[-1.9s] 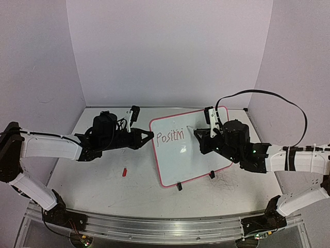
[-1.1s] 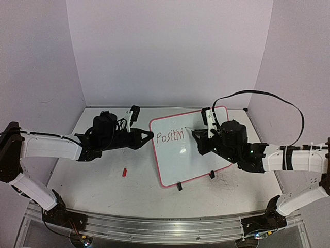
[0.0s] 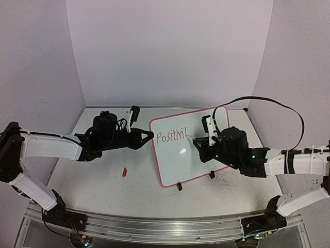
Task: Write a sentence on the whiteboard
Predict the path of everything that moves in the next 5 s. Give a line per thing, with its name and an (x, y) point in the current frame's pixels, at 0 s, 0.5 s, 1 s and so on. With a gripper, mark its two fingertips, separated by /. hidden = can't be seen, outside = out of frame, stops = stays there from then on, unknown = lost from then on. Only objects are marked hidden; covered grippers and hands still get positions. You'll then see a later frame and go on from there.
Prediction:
white marker with red tip: (194, 140) (197, 139) (193, 137) (192, 136) (194, 135) (196, 133) (196, 134) (197, 139) (197, 138) (197, 135) (197, 134)
robot's right gripper: (194, 141)/(196, 141) (197, 141)/(198, 140) (193, 138)/(195, 138) (192, 137)/(193, 136) (194, 135)/(196, 135) (196, 134)/(197, 134) (196, 135)/(197, 135) (197, 139)/(199, 139) (198, 140)/(200, 139) (197, 135)/(199, 135) (197, 135)/(198, 134)

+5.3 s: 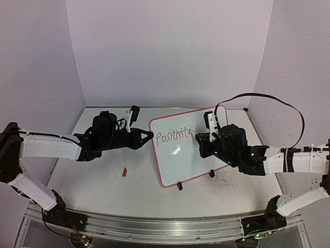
white marker with red tip: (197, 135) (198, 140) (197, 144) (201, 141) (204, 138) (204, 137) (205, 137) (209, 135) (210, 135) (207, 132) (204, 130)
robot's right gripper: (197, 136)/(198, 136) (198, 141)/(199, 141) (197, 145)/(199, 145) (200, 143)/(202, 142) (205, 138)/(206, 137) (204, 138)/(205, 137) (205, 139)/(207, 138) (210, 135)/(212, 134) (209, 137)/(211, 137) (207, 133)/(209, 132) (204, 130)/(205, 130)

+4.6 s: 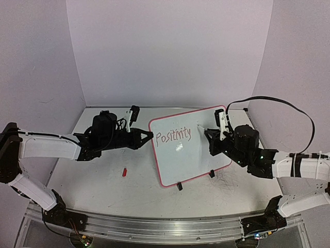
robot's right gripper: (206, 132)/(207, 131) (203, 130)/(205, 129) (204, 131)/(205, 130) (206, 128)/(207, 128) (205, 132)/(206, 132) (204, 133)/(206, 133) (204, 136)/(206, 136) (206, 138)/(207, 138) (207, 134)/(208, 134) stops

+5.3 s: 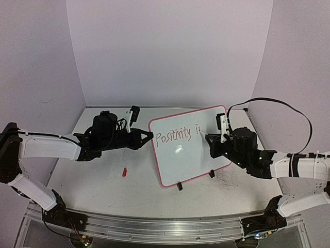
white marker with red tip: (207, 136) (206, 135) (206, 133) (206, 131) (207, 132) (208, 136) (211, 133) (213, 129) (213, 129) (212, 132) (212, 134)
robot's right gripper: (207, 136)/(208, 136) (207, 139)/(209, 139) (206, 135)/(207, 135) (206, 132)/(208, 131) (208, 133)/(209, 133) (209, 137)/(210, 137) (216, 128)/(217, 128) (213, 129)/(215, 129) (212, 130)/(214, 130) (212, 131)/(213, 131) (213, 135)/(214, 135)

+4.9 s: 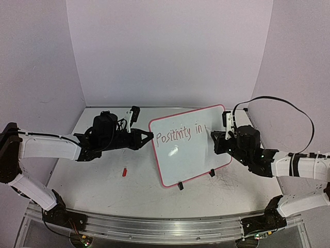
robot's right gripper: (212, 133)/(214, 133) (213, 137)/(215, 137) (213, 132)/(215, 132) (213, 130)/(214, 129) (213, 134)/(215, 134) (214, 139)/(216, 139) (213, 140)/(214, 140) (218, 132)/(219, 131) (216, 129)/(217, 129) (215, 130)/(216, 130) (216, 134)/(217, 133)

